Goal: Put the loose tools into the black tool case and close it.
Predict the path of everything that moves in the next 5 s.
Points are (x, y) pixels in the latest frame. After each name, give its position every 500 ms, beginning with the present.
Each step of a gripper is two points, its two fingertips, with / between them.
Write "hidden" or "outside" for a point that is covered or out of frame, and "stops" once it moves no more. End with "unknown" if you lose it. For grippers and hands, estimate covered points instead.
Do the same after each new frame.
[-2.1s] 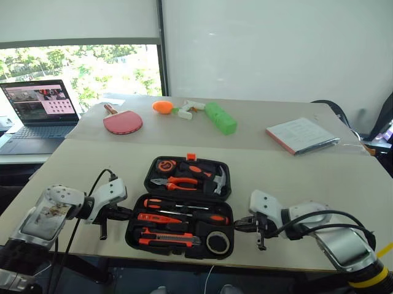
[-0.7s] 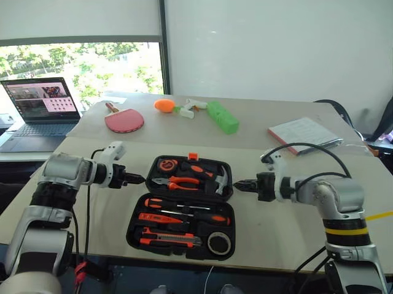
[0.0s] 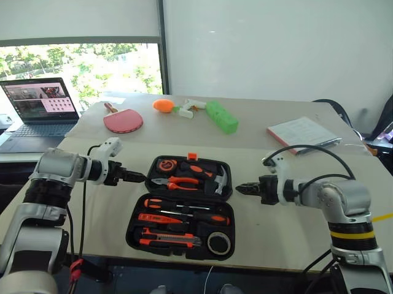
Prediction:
black tool case: (184, 210) (184, 210) (184, 210) (182, 210) (183, 211) (185, 213) (184, 214) (186, 211) (196, 195) (202, 183) (199, 186)
left gripper: (146, 177)/(147, 179) (156, 179)/(155, 183) (154, 179)/(152, 183) (151, 178)/(149, 181) (151, 179)/(150, 182) (153, 180)/(151, 183) (153, 180)/(152, 183) (155, 178)/(154, 181) (162, 168)/(161, 171) (165, 163)/(163, 166) (160, 164)/(160, 167)
right gripper: (235, 187)/(236, 190) (234, 187)/(235, 190) (225, 187)/(227, 190) (220, 189)/(222, 191) (220, 189)/(222, 192) (223, 191)/(225, 193) (226, 193)/(228, 196) (230, 192)/(232, 194) (237, 178)/(239, 181) (243, 170)/(244, 173) (247, 176)/(245, 178)

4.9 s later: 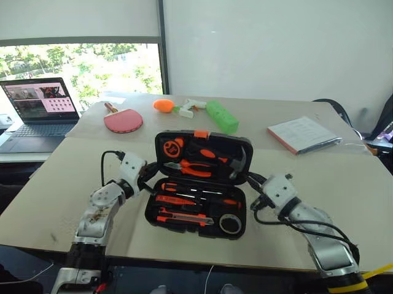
black tool case: (200, 184) (198, 195) (193, 207) (193, 210) (195, 209) (196, 209) (195, 211) (197, 212) (198, 213) (195, 212) (194, 210)
left gripper: (161, 163)/(160, 166) (155, 170)/(157, 172) (110, 189)/(125, 205) (134, 169)/(141, 183) (164, 168)/(166, 174) (178, 177)/(179, 179) (190, 187)/(191, 190) (193, 210)/(191, 213) (195, 205)/(193, 208) (193, 203)/(192, 205) (196, 202)/(194, 204)
right gripper: (247, 173)/(244, 176) (250, 187)/(246, 189) (268, 216)/(261, 243) (248, 241)/(244, 260) (228, 247)/(227, 254) (223, 245)/(223, 247) (222, 245)/(222, 247) (211, 246)/(211, 248) (203, 239)/(204, 241) (200, 236)/(201, 238) (198, 234)/(199, 236)

